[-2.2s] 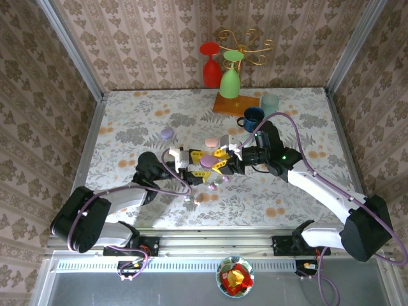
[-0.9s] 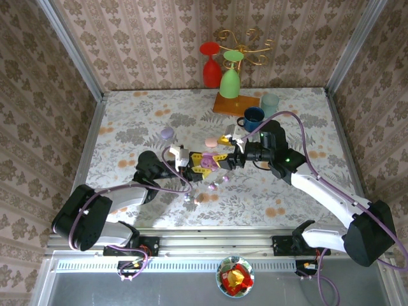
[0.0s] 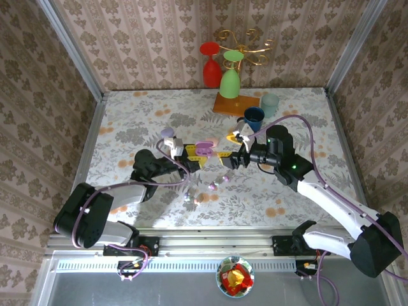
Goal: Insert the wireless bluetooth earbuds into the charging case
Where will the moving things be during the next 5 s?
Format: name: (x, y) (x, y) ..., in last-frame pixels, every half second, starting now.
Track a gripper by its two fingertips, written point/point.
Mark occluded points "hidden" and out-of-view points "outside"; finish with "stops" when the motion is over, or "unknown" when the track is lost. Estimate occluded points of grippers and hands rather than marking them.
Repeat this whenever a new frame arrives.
purple charging case: (205, 149) (203, 149) (198, 145) (194, 143) (193, 142) (190, 142) (187, 141) (178, 138) (178, 138) (178, 138) (188, 146)
robot's left gripper: (204, 150)/(206, 157) (205, 154)/(207, 161) (196, 146)/(198, 152) (193, 144)/(196, 150) (193, 144)/(195, 150) (192, 146)/(195, 152) (185, 142)/(188, 148) (177, 140)/(181, 145) (177, 140)/(181, 145) (177, 141)/(182, 146) (181, 143)/(185, 149)
robot's right gripper: (218, 153)/(227, 138) (215, 153)/(221, 142) (227, 159)/(237, 155) (225, 178)/(233, 179) (218, 182)/(226, 183) (219, 171)/(228, 172) (221, 168)/(231, 166) (222, 171)/(230, 166) (225, 174)/(231, 169) (226, 173)/(230, 170) (230, 169)/(233, 167)

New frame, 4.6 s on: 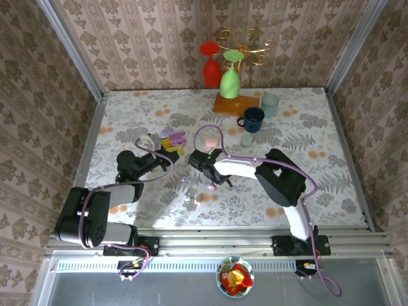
purple charging case: (178, 138) (190, 148) (200, 156) (204, 155) (202, 151) (204, 153) (206, 155) (207, 157) stops
robot's left gripper: (177, 141)/(182, 146) (185, 146)/(188, 151) (202, 157)/(204, 164) (204, 155)/(206, 161) (201, 150)/(203, 157) (201, 151)/(203, 157) (205, 156)/(206, 162) (207, 157)/(208, 163) (207, 157)/(208, 163) (209, 161)/(210, 167) (209, 160)/(210, 167)
robot's right gripper: (226, 173)/(230, 170) (231, 164)/(234, 162) (213, 154)/(216, 153) (208, 156)/(210, 154) (228, 167)/(231, 167) (231, 177)/(243, 175) (216, 161)/(226, 151) (209, 161)/(217, 148) (210, 155)/(218, 144) (208, 151)/(214, 141) (210, 154)/(210, 154)

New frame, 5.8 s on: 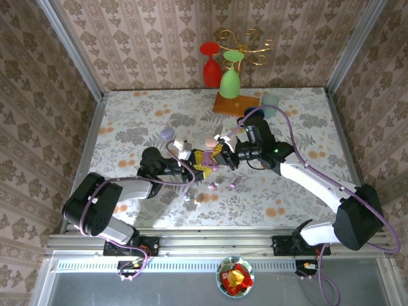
purple charging case: (210, 160) (210, 157) (210, 157) (210, 156) (206, 149) (194, 142) (185, 139) (181, 138) (185, 140) (191, 144) (197, 149)
robot's left gripper: (212, 159)/(212, 169) (212, 158)/(212, 168) (212, 158)/(212, 169) (212, 160)/(212, 167) (207, 153)/(208, 160) (194, 145)/(196, 151) (182, 142)/(185, 147) (182, 142)/(185, 147) (183, 142)/(185, 148) (194, 149)/(196, 155) (202, 153)/(204, 160)
robot's right gripper: (210, 156)/(211, 154) (211, 152)/(212, 150) (211, 152)/(211, 151) (210, 153)/(211, 151) (215, 158)/(222, 144) (225, 180)/(236, 168) (230, 184)/(236, 176) (231, 186)/(236, 178) (234, 184)/(236, 181) (224, 163)/(227, 161) (211, 158)/(214, 157)

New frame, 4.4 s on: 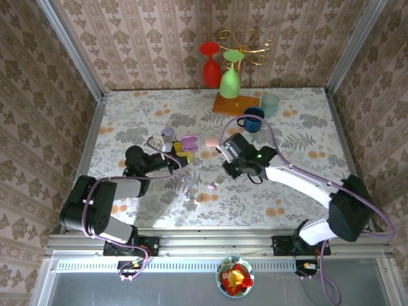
purple charging case: (189, 143) (196, 148) (203, 154) (202, 153) (199, 149) (189, 142) (184, 140) (182, 139) stops
purple earbud: hidden hidden (206, 159) (204, 158) (201, 154) (192, 147) (188, 144) (186, 142) stops
robot's left gripper: (191, 147)/(193, 153) (201, 153)/(203, 159) (204, 156)/(204, 163) (203, 156)/(204, 163) (202, 153)/(203, 161) (187, 143)/(190, 150) (183, 141)/(186, 147) (183, 142)/(186, 148) (182, 142)/(186, 148) (179, 141)/(183, 147) (179, 141)/(182, 147)
robot's right gripper: (227, 167)/(230, 164) (214, 159)/(216, 157) (206, 156)/(208, 154) (205, 157)/(207, 155) (204, 155)/(211, 150) (213, 165)/(222, 161) (206, 191)/(215, 191) (205, 190)/(214, 191) (204, 179)/(213, 180) (200, 175)/(209, 176) (209, 184)/(218, 185)

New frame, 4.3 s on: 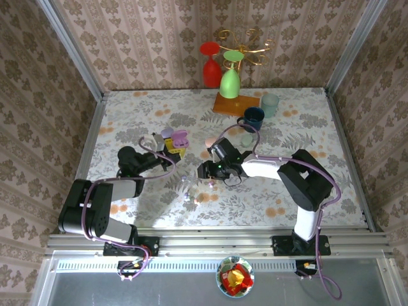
purple charging case: (180, 138) (179, 138) (178, 138) (176, 138) (167, 134) (161, 131) (160, 130) (160, 130) (164, 131) (177, 136) (194, 140)
purple earbud: (184, 142) (183, 142) (182, 142) (180, 141) (171, 136) (165, 132) (164, 132) (164, 132) (168, 133) (174, 136) hidden
purple earbud: (211, 184) (210, 184) (209, 183) (208, 183) (208, 183) hidden hidden hidden hidden hidden (190, 147)
robot's left gripper: (181, 142)/(184, 148) (179, 141)/(182, 147) (179, 141)/(182, 147) (178, 142)/(182, 147) (169, 137)/(173, 142) (162, 134)/(167, 139) (162, 134)/(167, 138) (162, 134)/(167, 138) (162, 134)/(167, 139) (180, 140)/(184, 146) (194, 142)/(198, 149)
robot's right gripper: (199, 175)/(208, 176) (209, 181)/(218, 182) (206, 183)/(214, 183) (200, 176)/(208, 176) (199, 176)/(208, 171) (205, 186)/(212, 180) (206, 185)/(210, 180) (205, 183)/(208, 180) (208, 182)/(210, 180) (210, 153)/(213, 153) (194, 146)/(195, 145)

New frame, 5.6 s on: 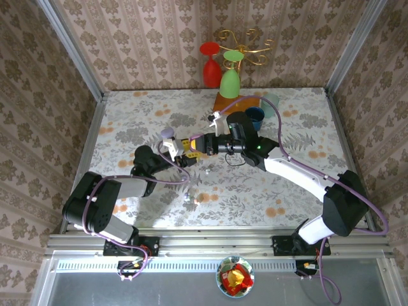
purple charging case: (197, 142) (196, 141) (197, 140) (197, 142) (198, 143) (197, 138) (199, 135) (212, 140) (233, 149) (242, 165) (245, 168)
robot's left gripper: (198, 144)/(201, 151) (198, 142)/(201, 150) (198, 143)/(201, 149) (197, 142)/(201, 149) (198, 143)/(201, 150) (196, 137)/(200, 144) (200, 134)/(204, 141) (200, 131)/(205, 140) (182, 129)/(194, 145) (185, 132)/(197, 150) (200, 126)/(208, 145)
robot's right gripper: (193, 143)/(195, 143) (193, 142)/(195, 142) (192, 143)/(198, 142) (193, 140)/(200, 138) (189, 134)/(196, 132) (196, 135)/(206, 134) (202, 130)/(207, 135) (202, 130)/(203, 132) (234, 144)/(236, 146) (243, 161)/(248, 164) (250, 150)/(261, 155)

